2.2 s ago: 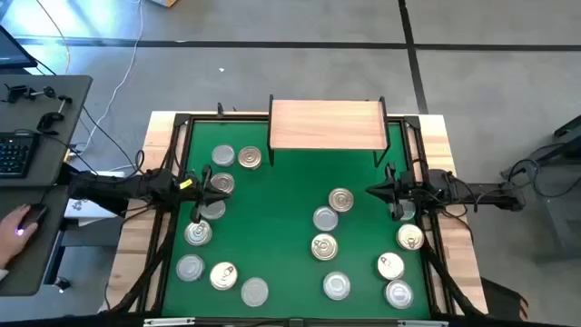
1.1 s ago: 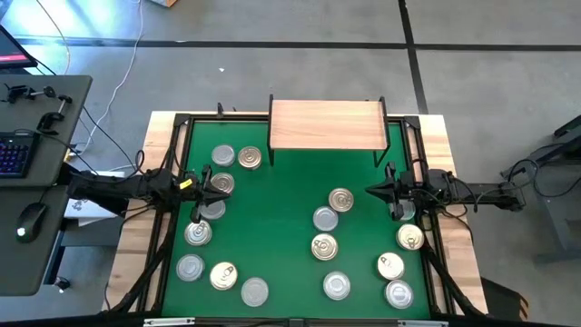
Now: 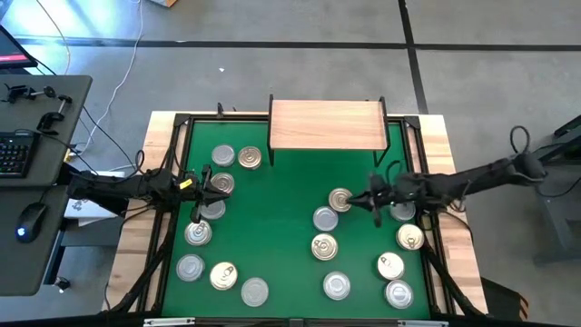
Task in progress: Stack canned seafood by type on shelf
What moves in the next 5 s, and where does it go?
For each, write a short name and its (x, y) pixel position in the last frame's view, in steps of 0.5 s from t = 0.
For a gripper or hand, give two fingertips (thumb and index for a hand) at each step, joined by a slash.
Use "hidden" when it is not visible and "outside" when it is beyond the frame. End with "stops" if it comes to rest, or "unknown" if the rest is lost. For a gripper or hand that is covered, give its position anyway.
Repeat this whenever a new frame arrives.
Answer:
silver can: (325, 219) (327, 221) (329, 226) (332, 229) (334, 230) (316, 220) (298, 211) stops
robot's left gripper: (230, 197)/(230, 197) (230, 196)/(230, 196) (227, 193)/(227, 193) (227, 192)/(227, 192) (227, 188)/(227, 188) (239, 189)/(239, 189) (262, 194)/(262, 194) (284, 197)/(284, 197) (311, 199)/(311, 199) (321, 193)/(321, 193) (328, 197)/(328, 197)
robot's right gripper: (345, 202)/(345, 202) (336, 220)/(336, 220) (335, 227)/(335, 227) (342, 234)/(342, 234) (345, 234)/(345, 234) (331, 219)/(331, 219) (300, 213)/(300, 213) (329, 205)/(330, 205) (356, 222)/(360, 209) (348, 211)/(353, 194) (339, 212)/(342, 195)

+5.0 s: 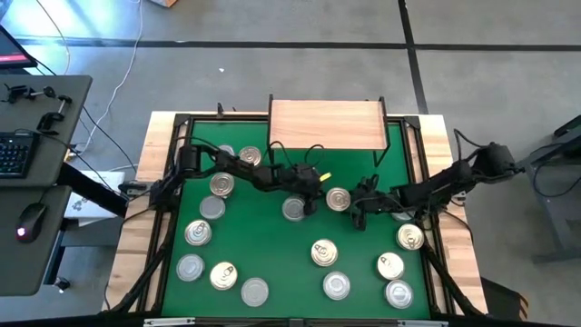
gold pull-tab can: (338, 200) (333, 200) (331, 200) (328, 201) (327, 201) (327, 201) (330, 201) (331, 201) (335, 203) (320, 168) (306, 137)
robot's left gripper: (328, 197)/(328, 197) (325, 197)/(325, 197) (315, 196)/(315, 196) (316, 197)/(316, 197) (319, 197)/(319, 197) (313, 196)/(313, 196) (320, 203)/(320, 203) (319, 203)/(319, 203) (300, 201)/(300, 201) (277, 187)/(277, 187) (270, 184)/(270, 184)
robot's right gripper: (339, 212)/(342, 195) (334, 212)/(339, 195) (336, 213)/(342, 197) (332, 214)/(337, 193) (326, 213)/(331, 193) (326, 214)/(333, 195) (325, 213)/(332, 194) (326, 212)/(334, 195) (328, 215)/(336, 198) (317, 186)/(324, 165) (302, 148)/(306, 129)

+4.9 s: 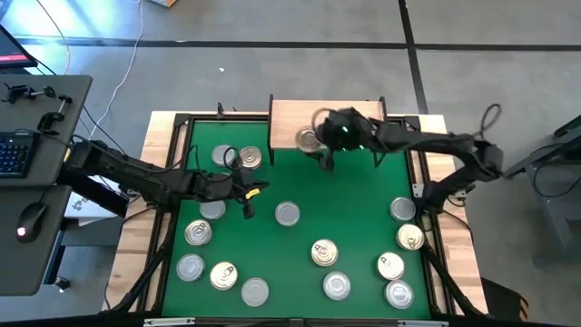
gold pull-tab can: (309, 140) (293, 124) (293, 125) (294, 125) (294, 122) (290, 115) (286, 110) stops
human hand: outside (325, 325)/(332, 313) (325, 325)/(331, 313) (325, 325)/(332, 315) (333, 325)/(340, 318) (343, 325)/(350, 321) outside outside outside outside outside
robot's left gripper: (270, 184)/(270, 184) (270, 184)/(270, 184) (277, 153)/(277, 153) (297, 122)/(297, 122) (294, 121)/(294, 121) (291, 112)/(291, 112) (287, 103)/(287, 103) (288, 100)/(288, 100) (284, 161)/(284, 161) (275, 207)/(275, 207) (268, 218)/(268, 218)
robot's right gripper: (305, 153)/(310, 133) (293, 138)/(298, 118) (294, 139)/(298, 119) (294, 140)/(297, 120) (299, 136)/(304, 115) (314, 133)/(323, 112) (327, 169)/(338, 148) (328, 206)/(336, 184) (328, 223)/(335, 200) (318, 227)/(324, 206) (297, 227)/(299, 204)

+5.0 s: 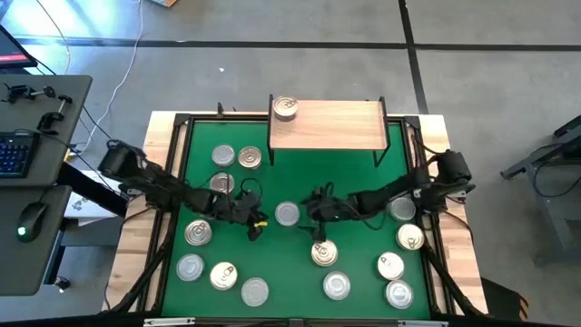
silver can: (287, 214) (290, 210) (293, 206) (293, 203) (297, 203) (313, 197) (335, 171) (349, 138) (350, 133) stops
robot's left gripper: (268, 218)/(268, 218) (282, 214)/(282, 214) (283, 209)/(283, 209) (284, 206)/(284, 206) (282, 205)/(282, 205) (282, 207)/(282, 207) (285, 206)/(285, 206) (289, 207)/(289, 207) (329, 169)/(329, 169) (342, 131)/(342, 131) (342, 131)/(342, 131)
robot's right gripper: (297, 227)/(299, 204) (294, 222)/(295, 201) (295, 217)/(297, 196) (295, 217)/(297, 197) (293, 214)/(297, 196) (310, 213)/(317, 195) (331, 180)/(344, 162) (345, 142)/(360, 127) stops

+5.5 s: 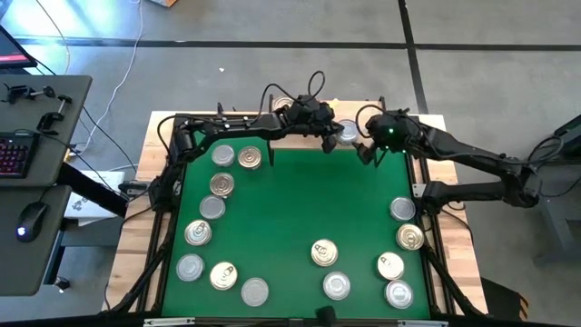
silver can: (346, 133) (346, 128) (354, 118) (364, 110) stops
robot's left gripper: (344, 128)/(344, 128) (321, 122)/(321, 122) (285, 150)/(285, 150) (279, 173)/(279, 173) stops
robot's right gripper: (351, 143)/(366, 126) (343, 140)/(353, 129) (349, 126)/(357, 120) (360, 116)/(369, 111) (363, 115)/(372, 109) (361, 115)/(372, 108) (348, 137)/(357, 126) (342, 209)/(344, 194) (343, 230)/(344, 215) (337, 246)/(337, 230) (331, 257)/(330, 241)

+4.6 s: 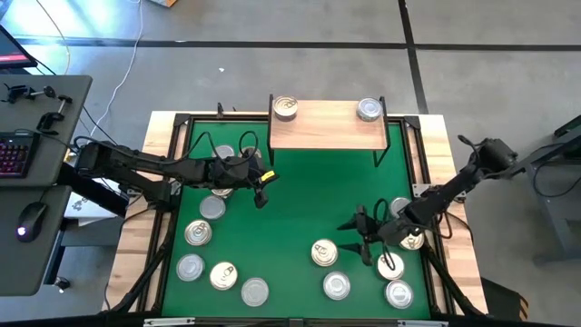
gold pull-tab can: (324, 253) (324, 253) (320, 239) (318, 231) (316, 226) (315, 225) (314, 225) stops
robot's left gripper: (279, 176)/(279, 176) (279, 176)/(279, 176) (279, 176)/(279, 176) (279, 176)/(279, 176) (291, 189)/(291, 189) (294, 212)/(294, 212) (296, 219)/(296, 219) (302, 231)/(302, 231) (302, 228)/(302, 228) (295, 223)/(295, 223) (297, 224)/(297, 224)
robot's right gripper: (337, 246)/(336, 230) (329, 261)/(327, 244) (318, 250)/(316, 235) (309, 231)/(310, 215) (328, 240)/(329, 225) (332, 244)/(333, 229) (330, 235)/(331, 215) (315, 238)/(316, 217) (312, 232)/(315, 214) (315, 236)/(317, 219) (313, 237)/(313, 215)

